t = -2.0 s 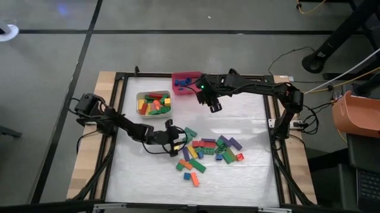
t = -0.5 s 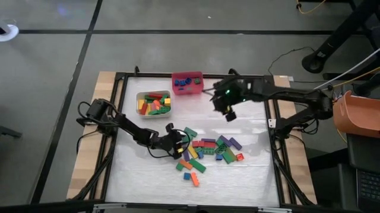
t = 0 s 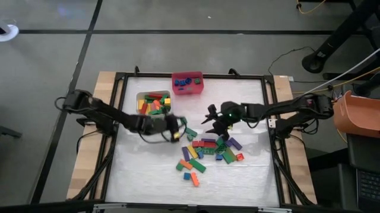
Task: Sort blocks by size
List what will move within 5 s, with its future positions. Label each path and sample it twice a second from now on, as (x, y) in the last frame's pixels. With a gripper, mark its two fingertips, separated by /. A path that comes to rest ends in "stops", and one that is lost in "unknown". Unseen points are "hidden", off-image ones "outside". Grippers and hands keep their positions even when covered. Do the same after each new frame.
small green block: (183, 121) (176, 82) (176, 85) (177, 86) stops
robot's left gripper: (185, 118)/(186, 123) (176, 81)/(179, 85) (174, 79)/(178, 84) (177, 80)/(181, 85) (180, 84)/(184, 90) (180, 84)/(184, 90) (179, 85)/(183, 91) (179, 85)/(183, 91) (179, 82)/(182, 88) (163, 99)/(166, 105) (172, 116)/(173, 123)
robot's right gripper: (206, 132)/(202, 124) (201, 134)/(197, 126) (195, 136)/(192, 128) (191, 141)/(187, 134) (191, 138)/(187, 130) (190, 140)/(186, 133) (191, 140)/(187, 133) (190, 140)/(187, 134) (183, 132)/(181, 126) (184, 87)/(183, 81) (190, 78)/(189, 72)

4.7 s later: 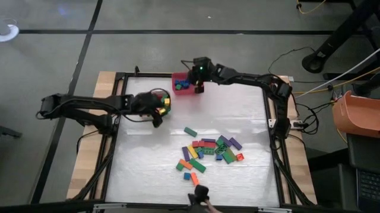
small green block: (180, 167) (180, 167) (180, 167) (180, 167) (180, 167) (179, 161) (179, 154) (180, 104) (178, 78) (181, 82) (184, 84)
robot's left gripper: (165, 107)/(168, 113) (175, 122)/(176, 129) (179, 145)/(178, 153) (181, 162)/(178, 170) (180, 164)/(177, 171) (181, 166)/(179, 170) (180, 152)/(178, 157) (179, 90)/(181, 94) (177, 77)/(180, 82) (180, 79)/(184, 85) (185, 85)/(187, 92)
robot's right gripper: (189, 79)/(188, 74) (190, 79)/(190, 72) (191, 80)/(191, 70) (196, 85)/(195, 76) (199, 92)/(197, 83) (195, 126)/(190, 116) (199, 158)/(192, 150) (192, 167)/(187, 157) (183, 170)/(179, 160) (183, 175)/(181, 164) (184, 181)/(184, 170)

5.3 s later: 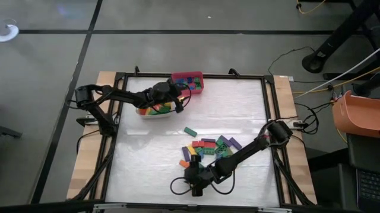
long orange block: (186, 164) (186, 164) (186, 164) hidden (186, 164) (186, 164) (186, 164) (186, 164) (186, 164) (185, 164) (180, 156)
robot's left gripper: (187, 90)/(190, 97) (190, 95)/(191, 102) (189, 98)/(191, 106) (162, 104)/(163, 112) (153, 116)/(153, 123) (165, 125)/(164, 133) (174, 147)/(170, 155) (180, 155)/(177, 163) (184, 159)/(181, 167) (184, 162)/(183, 165) (179, 159)/(177, 162)
robot's right gripper: (185, 181)/(185, 170) (185, 180)/(186, 171) (181, 176)/(181, 171) (175, 138)/(174, 133) (186, 90)/(185, 85) (192, 83)/(193, 76) (196, 90)/(196, 83) (198, 97)/(196, 88) (206, 105)/(203, 96) (216, 108)/(214, 99) (220, 116)/(219, 107)

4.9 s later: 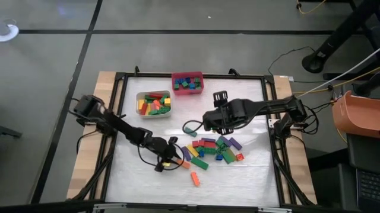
long orange block: (183, 163) (168, 125) (154, 97) (154, 101) (154, 101) (154, 101) (153, 101) hidden hidden hidden (150, 101)
robot's left gripper: (180, 161)/(179, 164) (166, 124)/(165, 127) (149, 95)/(151, 99) (148, 95)/(151, 101) (151, 99)/(154, 105) (152, 99)/(154, 105) (153, 101)/(156, 107) (158, 102)/(160, 109) (159, 102)/(161, 108) (168, 105)/(169, 111) (183, 120)/(182, 127)
robot's right gripper: (219, 114)/(217, 105) (209, 134)/(209, 125) (193, 149)/(193, 141) (194, 148)/(193, 140) (193, 145)/(193, 137) (193, 148)/(192, 140) (191, 145)/(190, 140) (183, 113)/(182, 108) (192, 82)/(192, 76) stops

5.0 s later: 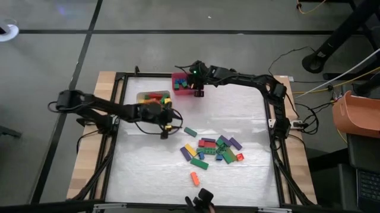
long green block: (191, 132) (191, 132) (191, 132) hidden hidden hidden hidden hidden (190, 129) (173, 109) (163, 99)
robot's left gripper: (183, 120)/(182, 127) (189, 129)/(187, 135) (191, 130)/(189, 136) (191, 132)/(190, 135) (192, 131)/(190, 137) (193, 131)/(191, 137) (191, 129)/(189, 135) (189, 131)/(188, 134) (190, 128)/(189, 132) (173, 107)/(173, 110) (157, 98)/(158, 102)
robot's right gripper: (192, 84)/(193, 78) (195, 93)/(194, 87) (195, 115)/(192, 109) (205, 133)/(202, 127) (206, 136)/(202, 130) (206, 136)/(202, 130) (205, 136)/(202, 130) (204, 140)/(201, 134) (212, 138)/(210, 132) (220, 140)/(217, 134) (224, 141)/(221, 136)

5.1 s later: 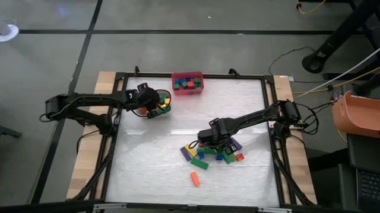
robot's left gripper: (155, 97)/(157, 102) (155, 96)/(157, 102) (155, 96)/(157, 102) (155, 96)/(157, 102) (155, 96)/(157, 102) (155, 96)/(157, 102) (155, 96)/(157, 102) (155, 96)/(157, 102) (155, 96)/(158, 102) (158, 100)/(160, 106) (168, 108)/(169, 115)
robot's right gripper: (224, 142)/(221, 136) (220, 145)/(216, 140) (223, 147)/(219, 142) (221, 145)/(218, 140) (221, 145)/(218, 140) (219, 143)/(215, 138) (220, 143)/(216, 138) (219, 145)/(215, 140) (205, 127)/(201, 123) (193, 90)/(191, 84) (195, 86)/(194, 80)

